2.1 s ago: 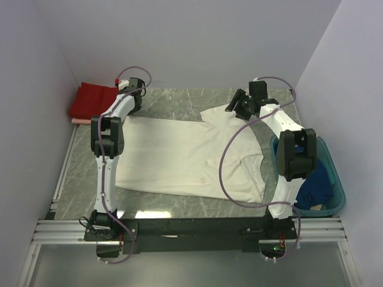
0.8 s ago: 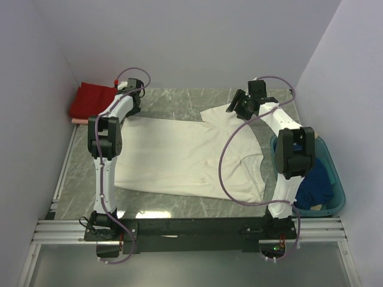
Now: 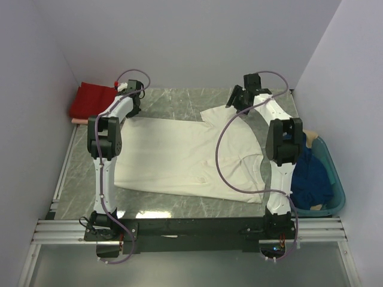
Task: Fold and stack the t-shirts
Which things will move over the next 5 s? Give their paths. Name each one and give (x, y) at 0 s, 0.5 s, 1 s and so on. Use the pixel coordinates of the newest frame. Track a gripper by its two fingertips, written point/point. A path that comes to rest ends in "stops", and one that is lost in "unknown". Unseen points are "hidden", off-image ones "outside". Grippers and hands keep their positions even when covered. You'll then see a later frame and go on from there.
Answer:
white t-shirt: (193, 156) (193, 156) (193, 156) (192, 153) (192, 149) (190, 141) (187, 144) (186, 149) (186, 153) stops
robot's left gripper: (131, 116)/(131, 116) (132, 116)/(132, 116) (133, 116)/(133, 116) (133, 116)/(133, 116) (132, 105)/(132, 105) (129, 99)/(129, 99) (126, 106)/(126, 106) (121, 115)/(121, 115) (120, 129)/(120, 129) (119, 133)/(119, 133) (117, 130)/(117, 130)
robot's right gripper: (226, 106)/(237, 112) (231, 105)/(240, 109) (233, 109)/(239, 112) (237, 112)/(237, 112) (243, 103)/(243, 103) (244, 97)/(244, 97) (247, 107)/(247, 107) (248, 127)/(248, 127) (247, 144)/(247, 144) (244, 150)/(244, 150) (242, 154)/(242, 154)

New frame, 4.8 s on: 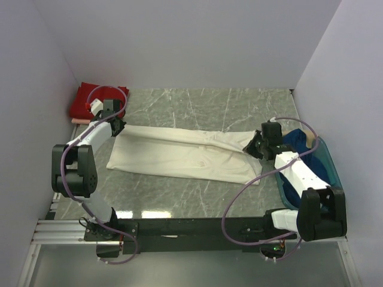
robot's left gripper: (118, 129)/(118, 129) (117, 137)/(118, 136) (113, 138)/(117, 133) (157, 131)/(162, 128) (176, 135)/(181, 134) (183, 138)/(188, 137) (187, 141)/(191, 139) (189, 142)/(193, 141) (190, 145)/(194, 144) (189, 146)/(193, 146) (188, 144)/(192, 143)
robot's right gripper: (244, 150)/(244, 150) (240, 158)/(240, 158) (237, 155)/(243, 158) (227, 132)/(235, 136) (216, 134)/(224, 136) (218, 135)/(221, 136) (218, 136)/(220, 136) (215, 131)/(221, 133) (217, 136)/(218, 136) (218, 135)/(218, 135) (217, 144)/(217, 144)

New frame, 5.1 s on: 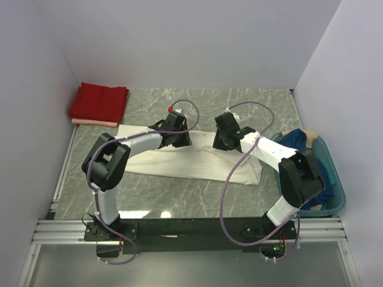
robot's left gripper: (187, 144)/(192, 143) (186, 147)/(190, 146) (186, 147)/(191, 146) (188, 149)/(196, 147) (198, 160)/(206, 161) (198, 164)/(205, 165) (201, 165)/(208, 166) (205, 165)/(205, 165) (200, 160)/(200, 160) (197, 158)/(197, 158) (197, 158)/(198, 158)
robot's right gripper: (216, 147)/(216, 147) (207, 154)/(207, 154) (200, 155)/(202, 155) (216, 150)/(223, 153) (241, 153)/(249, 158) (239, 157)/(247, 162) (238, 158)/(244, 161) (240, 159)/(240, 159) (236, 164)/(236, 164) (226, 174)/(226, 174) (229, 175)/(229, 175)

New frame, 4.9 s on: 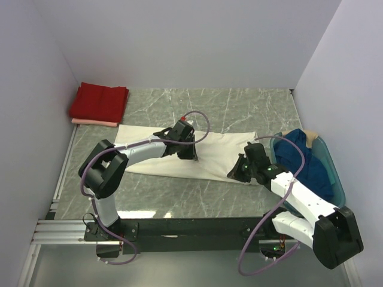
white t-shirt: (186, 154) (186, 154) (186, 154) (186, 154) (186, 153) (191, 169) (192, 173) (192, 173) (198, 167) (207, 157) (208, 157)
robot's left gripper: (196, 158)/(197, 158) (196, 159)/(199, 159) (184, 154)/(188, 153) (169, 165)/(171, 164) (174, 169)/(176, 168) (205, 183)/(207, 182) (204, 183)/(206, 183) (193, 202)/(194, 202) (202, 200)/(203, 200) (220, 183)/(221, 183) (217, 175)/(219, 175)
robot's right gripper: (228, 176)/(228, 176) (230, 180)/(230, 180) (229, 169)/(236, 172) (223, 166)/(230, 168) (221, 153)/(228, 156) (217, 134)/(224, 136) (220, 126)/(229, 127) (227, 143)/(231, 144) (228, 128)/(232, 129) (230, 114)/(235, 115) (232, 102)/(241, 105)

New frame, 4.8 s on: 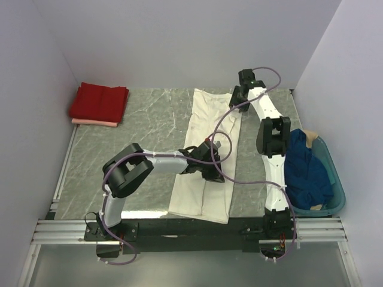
robot's left gripper: (222, 180)/(224, 180) (207, 179)/(208, 179) (198, 190)/(199, 190) (196, 179)/(196, 179) (199, 170)/(201, 170) (203, 179)/(208, 179) (203, 195)/(209, 196) (199, 198)/(205, 199) (202, 196)/(208, 197) (208, 195)/(214, 197) (207, 197)/(212, 199)
robot's right gripper: (230, 108)/(239, 111) (231, 104)/(240, 107) (215, 125)/(220, 126) (209, 118)/(213, 119) (204, 114)/(212, 115) (220, 119)/(230, 122) (227, 180)/(235, 183) (225, 188)/(233, 191) (227, 191)/(235, 193) stops

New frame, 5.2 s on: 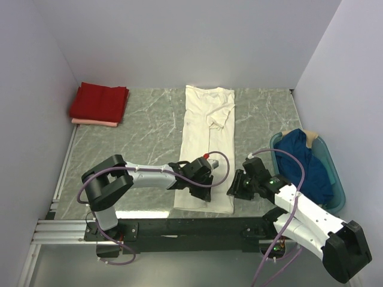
white t-shirt: (207, 151) (207, 151) (206, 152) (206, 152) (206, 152) (206, 152) (206, 152) (206, 155) (206, 147) (206, 141) (206, 135)
robot's left gripper: (209, 199)/(211, 200) (209, 199)/(209, 199) (206, 203)/(207, 203) (193, 188)/(198, 188) (171, 200)/(177, 199) (169, 205)/(175, 203) (172, 206)/(175, 205) (176, 213)/(176, 213) (183, 186)/(183, 186) (187, 161)/(187, 161) (189, 139)/(189, 139)
robot's right gripper: (227, 194)/(234, 196) (228, 194)/(235, 197) (229, 198)/(234, 200) (228, 204)/(233, 206) (227, 214)/(232, 216) (226, 213)/(231, 215) (226, 212)/(229, 213) (230, 213)/(230, 213) (229, 194)/(229, 194) (224, 163)/(224, 163) (228, 144)/(228, 144)

